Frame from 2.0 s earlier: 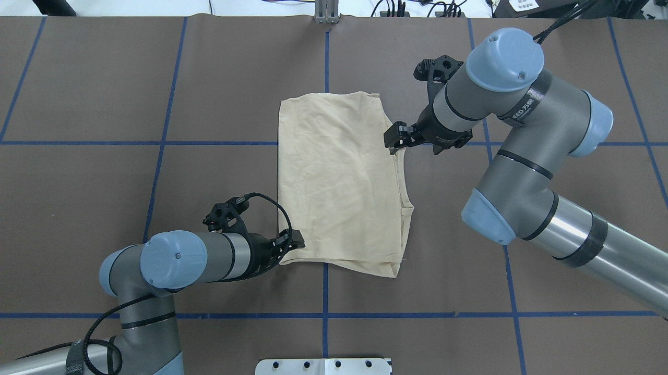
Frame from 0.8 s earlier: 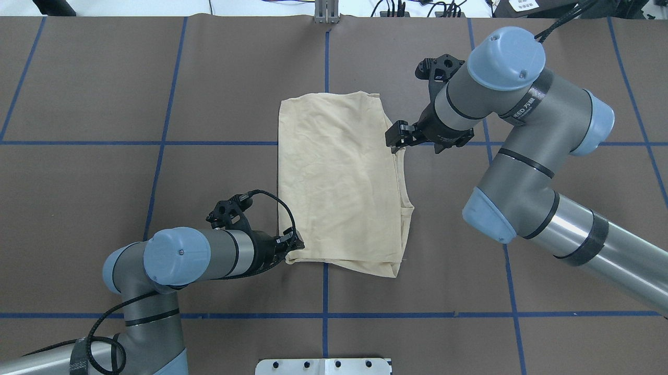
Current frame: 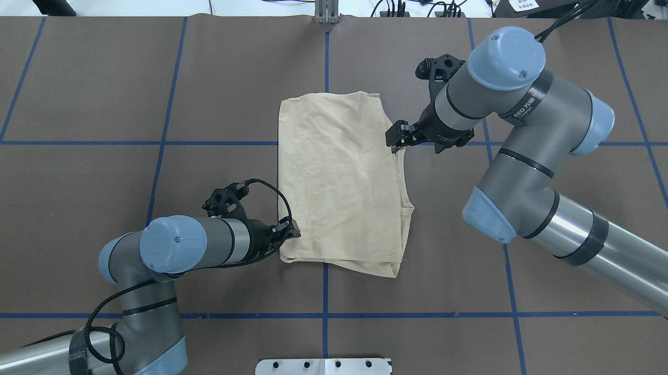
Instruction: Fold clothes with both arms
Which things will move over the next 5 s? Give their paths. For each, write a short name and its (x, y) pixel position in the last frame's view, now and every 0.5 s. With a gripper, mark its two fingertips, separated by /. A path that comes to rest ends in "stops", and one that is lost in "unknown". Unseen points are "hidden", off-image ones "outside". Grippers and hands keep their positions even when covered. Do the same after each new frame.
robot's left gripper: (282, 242)/(299, 232) (281, 242)/(298, 233) (284, 243)/(299, 234) (291, 239)/(292, 238) (293, 239)/(294, 238) stops
robot's right gripper: (394, 150)/(434, 150) (394, 150)/(434, 150) (394, 150)/(434, 150) (394, 150)/(434, 150) (390, 154)/(430, 159) (369, 188)/(408, 201) (361, 221)/(397, 238) (367, 237)/(403, 257) (370, 246)/(405, 264) (373, 250)/(404, 266) (375, 253)/(404, 268)

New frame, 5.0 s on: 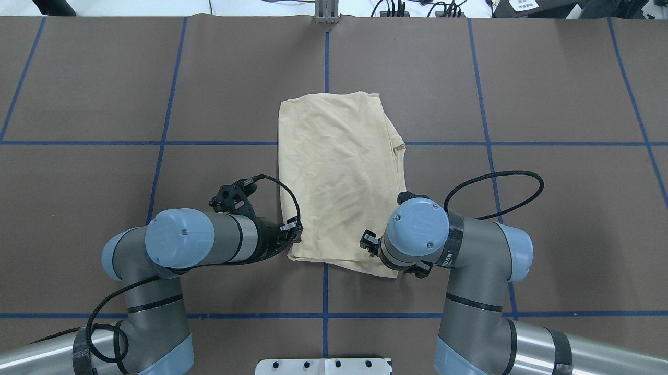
cream shirt: (341, 182) (341, 182) (341, 182) (341, 183) (341, 184) (340, 190) (336, 224) (335, 227) (332, 196) (333, 190) (328, 186)
robot's left gripper: (298, 238)/(298, 238) (298, 238)/(298, 238) (298, 238)/(298, 237) (298, 238)/(298, 238) (298, 238)/(299, 237) (307, 262)/(307, 262) (309, 307)/(310, 307) (301, 283)/(302, 283) (283, 232)/(284, 231) (278, 192)/(278, 191) (273, 172)/(274, 172)
robot's right gripper: (375, 253)/(404, 268) (376, 254)/(404, 268) (380, 256)/(399, 265) (386, 255)/(388, 256) (386, 251)/(388, 252) (386, 268)/(388, 269) (386, 295)/(388, 296) (384, 239)/(386, 240) (374, 186)/(376, 187) (358, 151)/(360, 152) (348, 137)/(350, 138)

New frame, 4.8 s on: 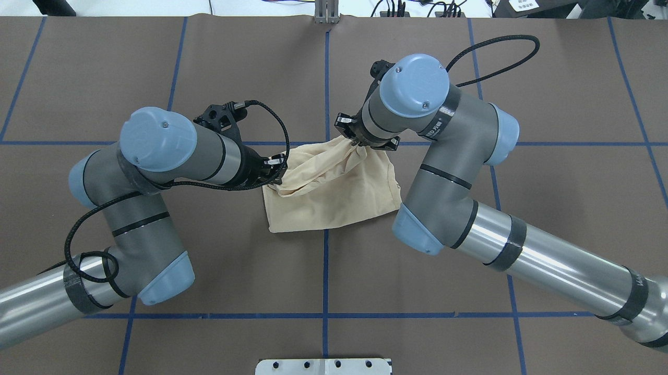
cream shirt: (332, 187) (324, 184) (322, 181) (320, 179) (318, 177) stops
robot's left gripper: (278, 181)/(279, 180) (269, 167)/(270, 167) (266, 163)/(267, 162) (260, 151)/(261, 150) (251, 148)/(274, 139) (231, 131)/(265, 116) (196, 130)/(231, 117) (172, 129)/(207, 118) (166, 129)/(201, 118) (164, 128)/(199, 117) (157, 122)/(193, 110)
robot's right gripper: (355, 142)/(357, 143) (348, 137)/(349, 137) (349, 137)/(351, 138) (348, 138)/(350, 138) (346, 137)/(349, 138) (322, 135)/(353, 147) (304, 158)/(341, 166) (298, 179)/(336, 178) (291, 156)/(327, 152) (287, 130)/(322, 125) (277, 110)/(314, 105)

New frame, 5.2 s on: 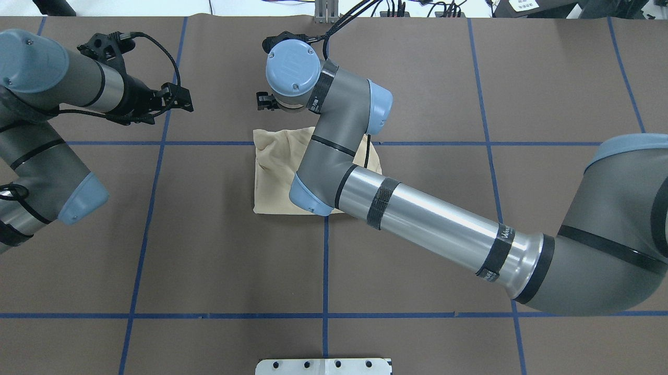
robot's left gripper: (154, 119)/(190, 108) (152, 118)/(188, 107) (153, 118)/(188, 107) (152, 119)/(188, 108) (151, 120)/(187, 109) (145, 111)/(181, 100) (95, 90)/(133, 86) (36, 73)/(75, 71) outside/(31, 85) outside outside
robot's right gripper: (274, 108)/(311, 104) (283, 138)/(319, 132) (288, 147)/(324, 141) (292, 138)/(328, 131) (294, 129)/(329, 123) (294, 112)/(330, 107) (348, 87)/(388, 83) (474, 76)/(515, 70) (574, 95)/(614, 86) (640, 99)/outside outside

